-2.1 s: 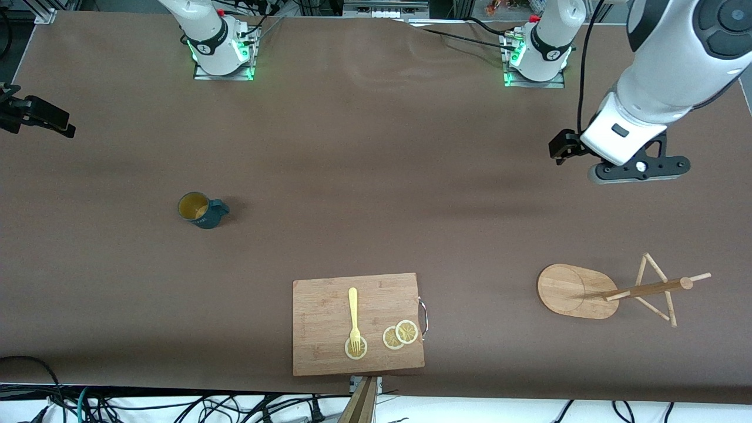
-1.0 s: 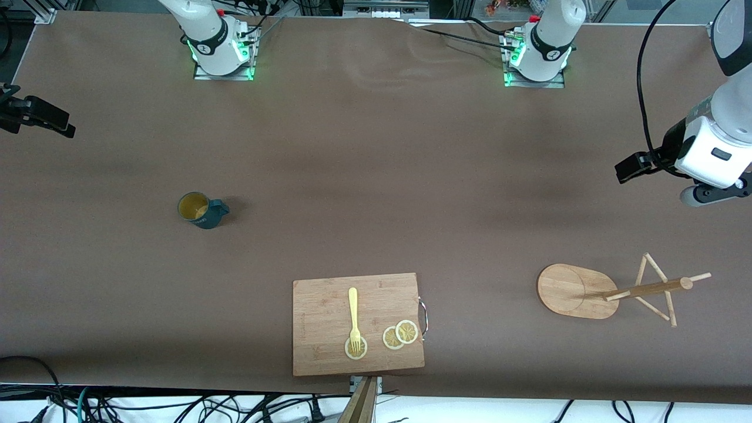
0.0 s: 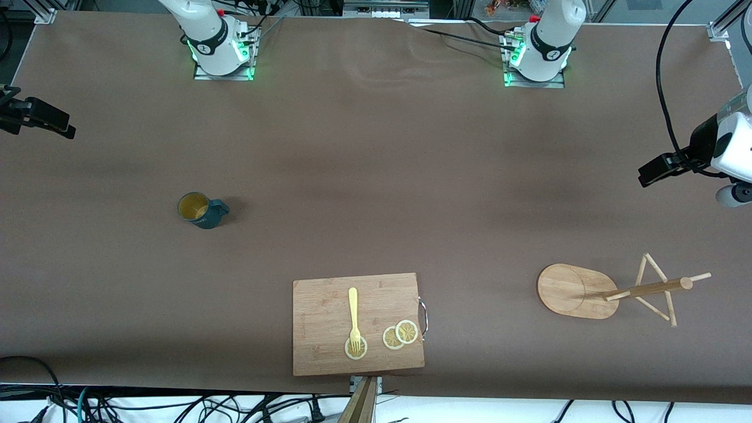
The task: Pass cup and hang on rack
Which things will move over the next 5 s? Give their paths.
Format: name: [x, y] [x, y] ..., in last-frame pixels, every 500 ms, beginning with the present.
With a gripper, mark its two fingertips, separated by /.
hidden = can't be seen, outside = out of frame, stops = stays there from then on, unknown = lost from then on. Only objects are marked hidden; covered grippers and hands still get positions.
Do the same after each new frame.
teal mug with yellow interior: [202, 210] [202, 210] [202, 210] [202, 210] [202, 210] [202, 210] [202, 210] [205, 212] [213, 220] [280, 219] [355, 213]
robot's right gripper: [20, 129]/[71, 134] [49, 165]/[94, 169] [91, 200]/[130, 202] [138, 212]/[172, 214] [155, 211]/[187, 212] [168, 211]/[199, 211] [170, 213]/[196, 212] [183, 215]/[186, 215] [184, 222]/[185, 221] [256, 221]/[258, 221] [333, 222]/[335, 221]

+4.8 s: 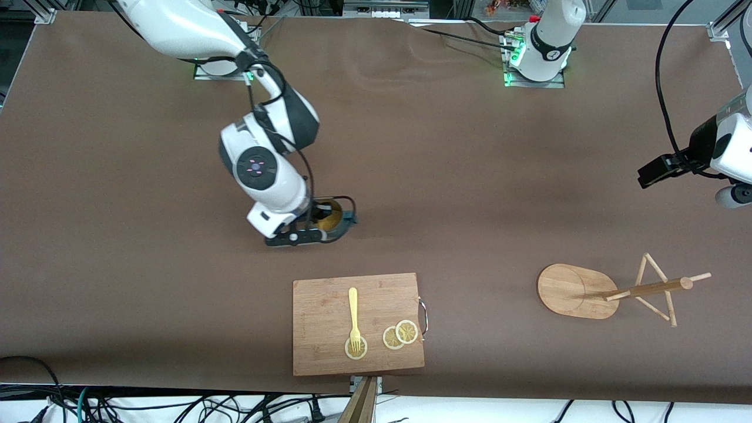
teal mug with yellow interior: [335, 219] [396, 203] [423, 186] [430, 183] stops
robot's left gripper: [642, 183]/[688, 169] [641, 182]/[688, 169] [631, 183]/[675, 171] [598, 158]/[634, 149] [576, 148]/[610, 140] [549, 146]/[585, 146] [539, 156]/[568, 170] [542, 154]/[560, 179] [532, 158]/[541, 187] [510, 154]/[514, 182] [481, 156]/[484, 185]
robot's right gripper: [313, 221]/[314, 221] [374, 207]/[376, 207] [407, 186]/[409, 186] [415, 186]/[416, 186] [401, 189]/[421, 187] [368, 189]/[404, 187] [275, 188]/[317, 180] [132, 188]/[180, 181] [26, 157]/[79, 160] [1, 132]/[53, 141] outside/[51, 139]

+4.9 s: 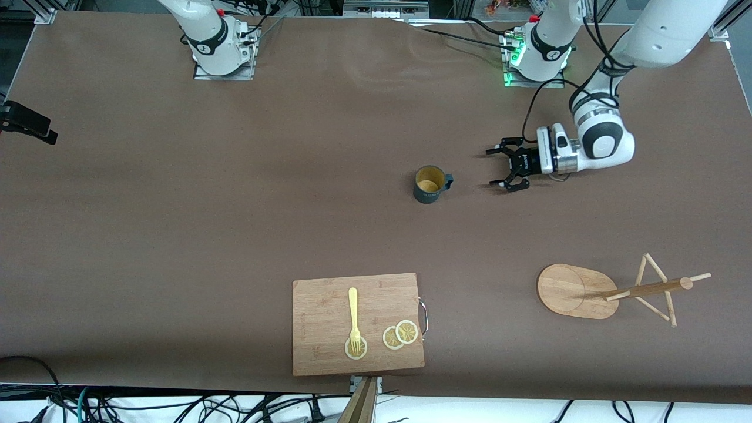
teal mug with yellow interior: [431, 183] [431, 183] [431, 183] [430, 183] [444, 193] [469, 201] [513, 189] [554, 179] [594, 179] [617, 199] [632, 218]
robot's left gripper: [487, 155]/[490, 183] [459, 165]/[461, 194] [443, 167]/[445, 196] [440, 173]/[441, 191] [441, 181]/[442, 188] [477, 193]/[479, 199] [536, 176]/[537, 183] [566, 157]/[562, 162] [617, 160]/[610, 163] [635, 183]/[628, 185] [653, 201]/[645, 202]

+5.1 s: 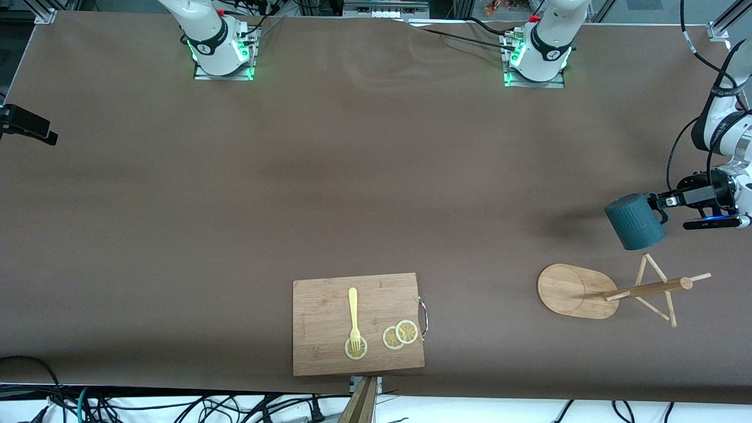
teal mug with yellow interior: [636, 222] [644, 239] [649, 252] [646, 259] [641, 262] stops
robot's left gripper: [655, 206]/[647, 207] [662, 222]/[654, 223] [673, 235]/[664, 235] [671, 243]/[660, 243] [696, 242]/[662, 243] [738, 192]/[717, 204] [696, 139]/[721, 148] [640, 132]/[684, 130] [643, 139]/[686, 134] [634, 143]/[678, 138] [639, 145]/[683, 141]

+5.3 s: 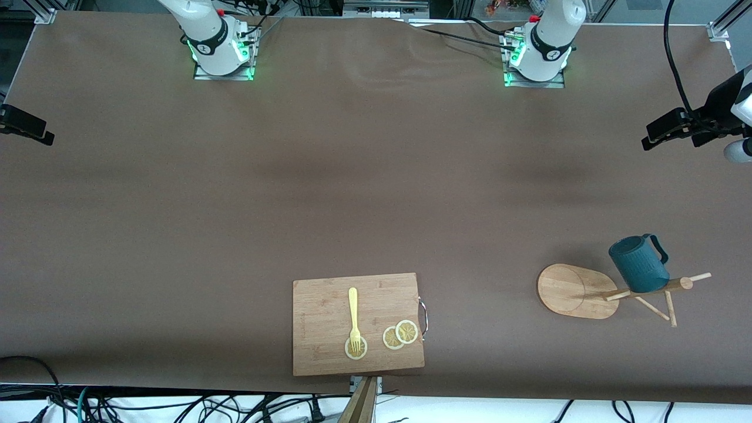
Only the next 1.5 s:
robot's left gripper: [645, 145]/[690, 142] [636, 148]/[683, 146] [619, 152]/[668, 152] [617, 154]/[665, 154]

